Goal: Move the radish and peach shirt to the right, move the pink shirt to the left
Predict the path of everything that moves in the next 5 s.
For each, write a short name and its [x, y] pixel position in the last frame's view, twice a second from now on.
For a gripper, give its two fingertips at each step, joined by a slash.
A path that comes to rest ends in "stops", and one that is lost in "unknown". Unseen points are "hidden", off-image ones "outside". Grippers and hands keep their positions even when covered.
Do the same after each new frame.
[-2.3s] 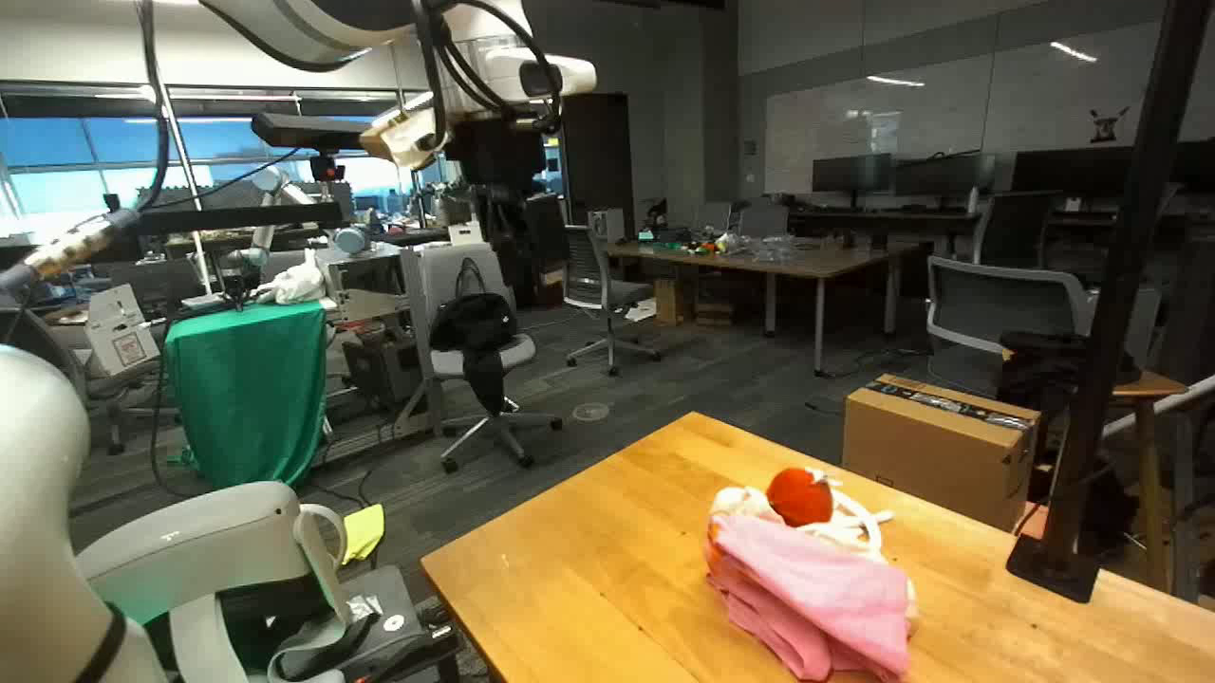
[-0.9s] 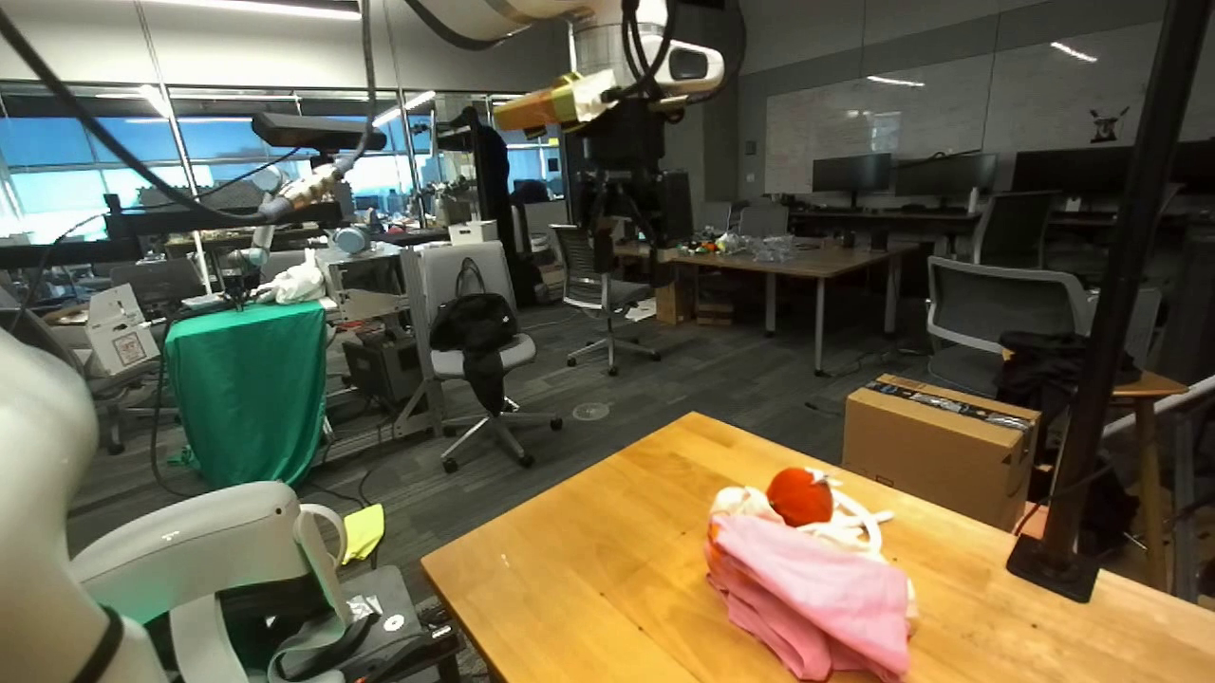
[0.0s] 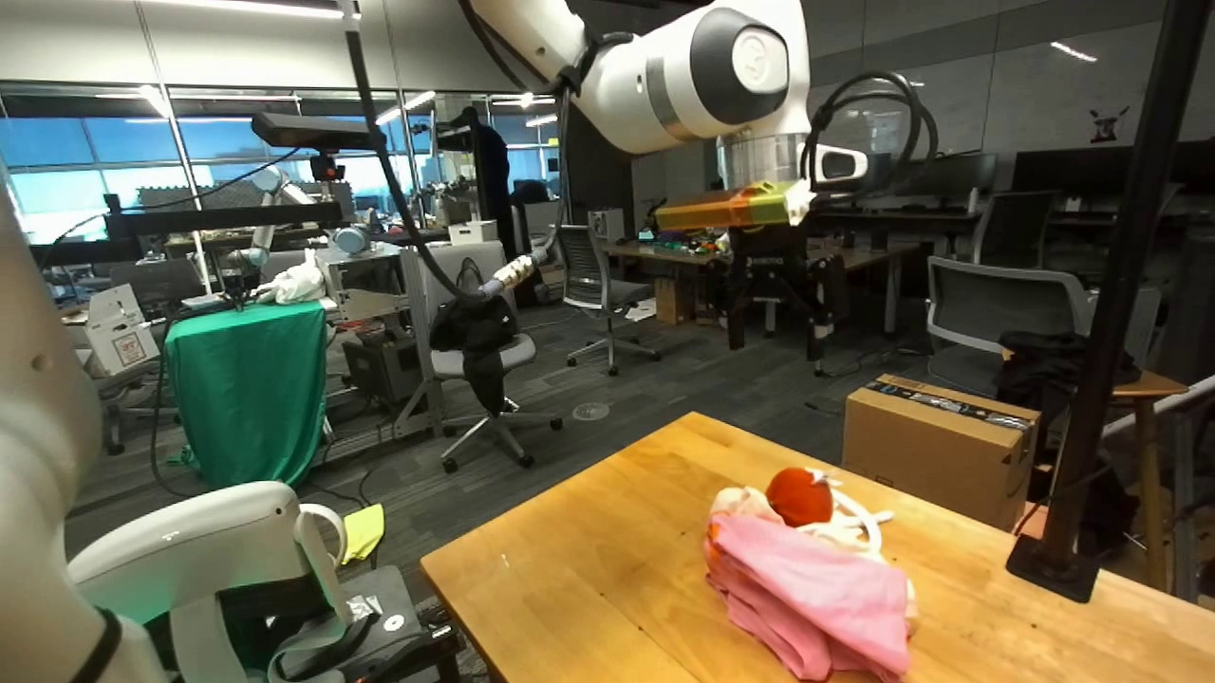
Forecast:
red plush radish with green leaves: [799, 501] [799, 501] [799, 501] [799, 501] [799, 501] [799, 501] [799, 501] [798, 503] [797, 505] [800, 488] [807, 412]
gripper: [817, 358]/[743, 349] [851, 436]/[779, 416] [843, 469]/[777, 443] [850, 495]/[785, 467] [857, 508]/[793, 478] [845, 510]/[783, 479] [835, 517]/[774, 485] [826, 517]/[781, 493] [806, 515]/[792, 507] [814, 483]/[804, 478] [851, 384]/[840, 382]

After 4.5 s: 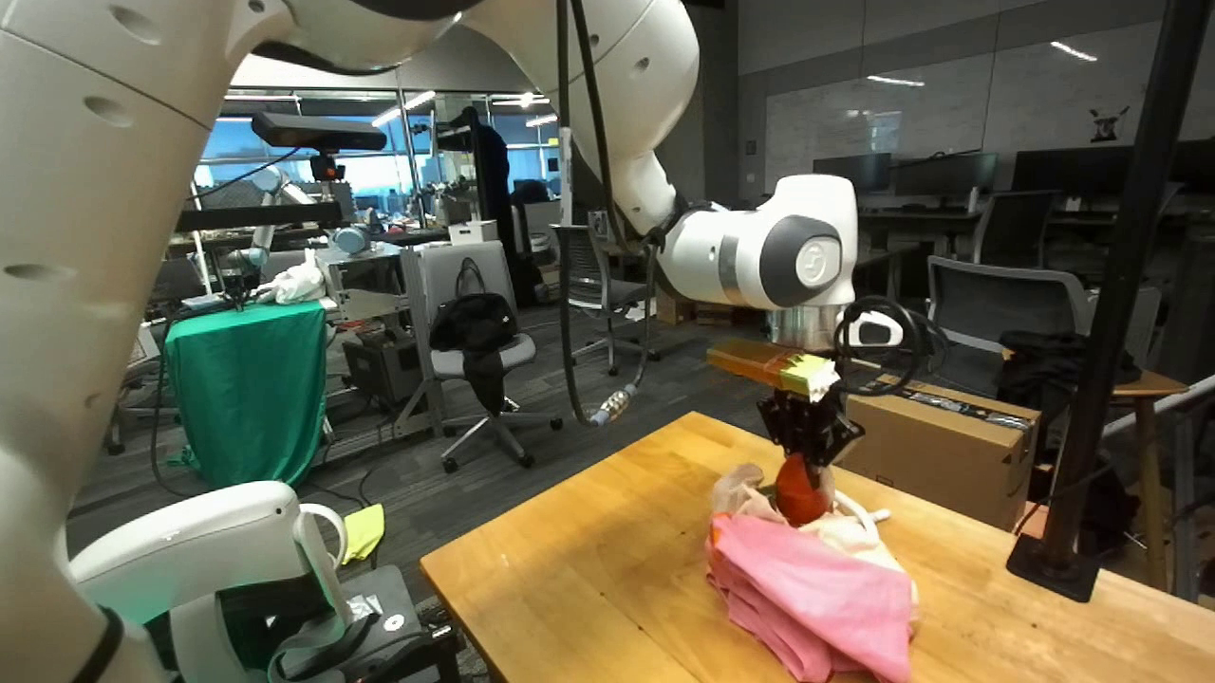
red plush radish with green leaves: [799, 493] [806, 417] [832, 364] [966, 402] [1116, 455] [1167, 569] [1183, 645] hidden hidden hidden hidden
gripper: [811, 487]/[801, 483] [849, 391]/[837, 389] [876, 318]/[863, 318] [981, 327]/[965, 327] outside outside outside outside outside outside [1028, 483]/[959, 426]

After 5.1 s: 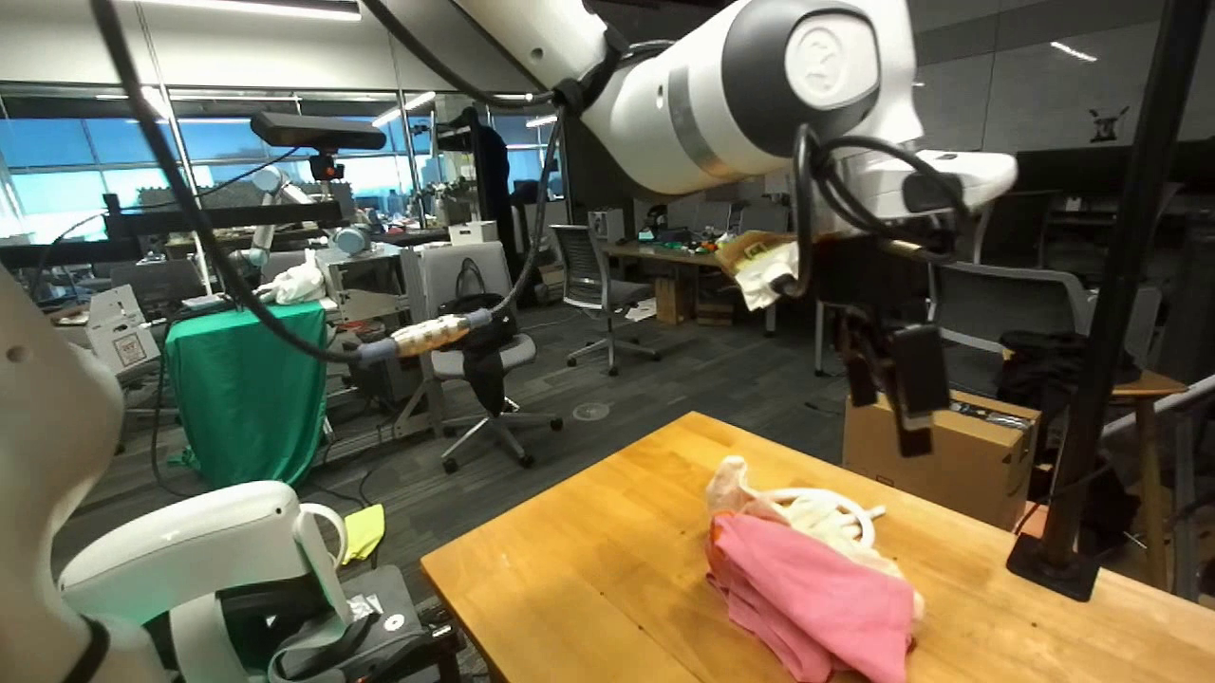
peach printed shirt: [812, 544] [812, 544] [812, 544] [812, 544] [812, 544] [812, 544] [812, 544] [812, 544] [812, 544] [810, 541] [800, 523]
gripper: [925, 453]/[873, 407] [767, 432]/[722, 398] [754, 446]/[695, 419] [768, 462]/[698, 446] [806, 471]/[734, 471] [809, 474]/[739, 474] [772, 489]/[703, 480] [762, 501]/[694, 489] [756, 515]/[713, 506] [736, 513]/[733, 512] [746, 466]/[744, 465]

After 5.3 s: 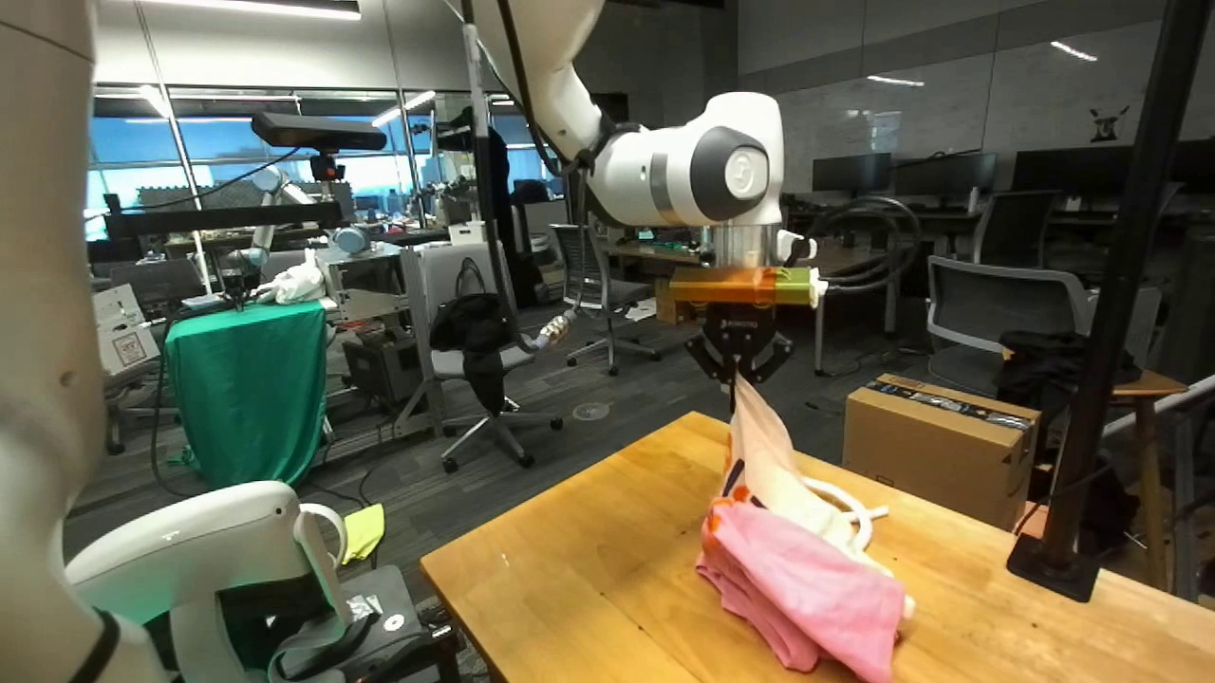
peach printed shirt: [788, 501] [791, 456] [794, 411] [822, 377] [915, 395] [1025, 423] [1093, 467] [1122, 532] [1105, 611] stops
gripper: [741, 410]/[739, 410] [745, 322]/[742, 322] [776, 258]/[773, 258] [830, 225]/[828, 225] [926, 238]/[923, 239] [1032, 274]/[1029, 274] [1132, 305]/[1129, 304] [1180, 330]/[1174, 329] [1210, 358]/[1147, 344] [1016, 390]/[952, 363] [823, 438]/[777, 401]

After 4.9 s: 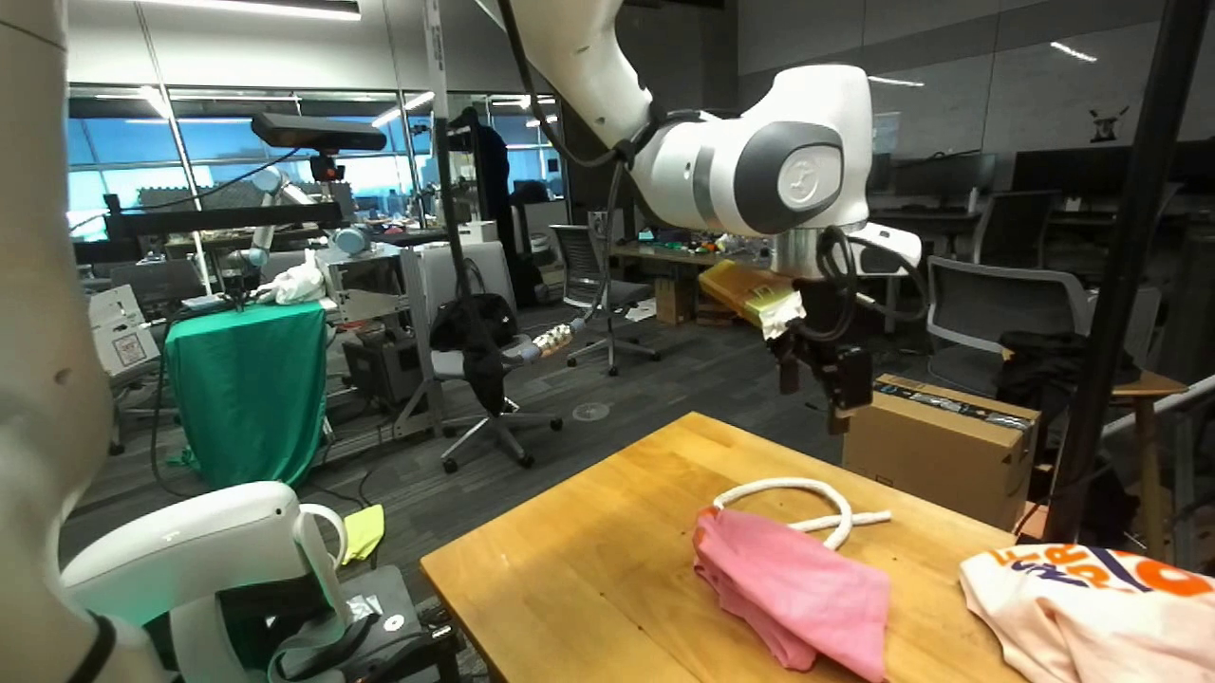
pink shirt: [794, 590] [794, 590] [794, 590] [793, 592] [792, 596] [794, 602] [801, 609] [792, 606] [743, 573] [664, 525] [568, 495]
gripper: [842, 430]/[795, 394] [755, 485]/[699, 446] [764, 508]/[691, 480] [769, 527]/[695, 508] [762, 554]/[686, 536] [775, 565]/[698, 548] [783, 595]/[713, 574] [761, 582]/[736, 573] [724, 541]/[715, 537] [664, 485]/[656, 481] [580, 464]/[573, 458]

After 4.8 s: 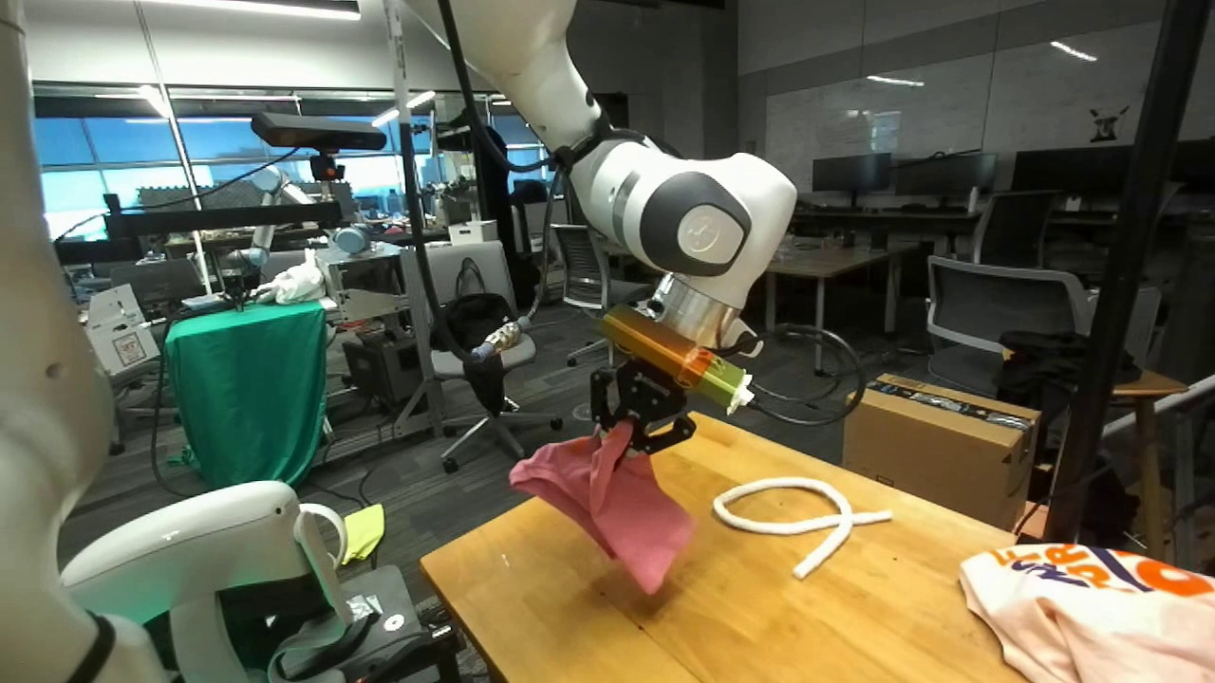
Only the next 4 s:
pink shirt: [609, 501] [525, 492] [487, 495] [498, 504] [530, 518] stops
gripper: [616, 469]/[608, 464] [534, 460]/[527, 454] [505, 466]/[498, 461] [511, 474]/[500, 464] [542, 478]/[502, 444] [590, 481]/[536, 439] [663, 410]/[601, 372] [650, 335]/[587, 303] [621, 333]/[565, 300]

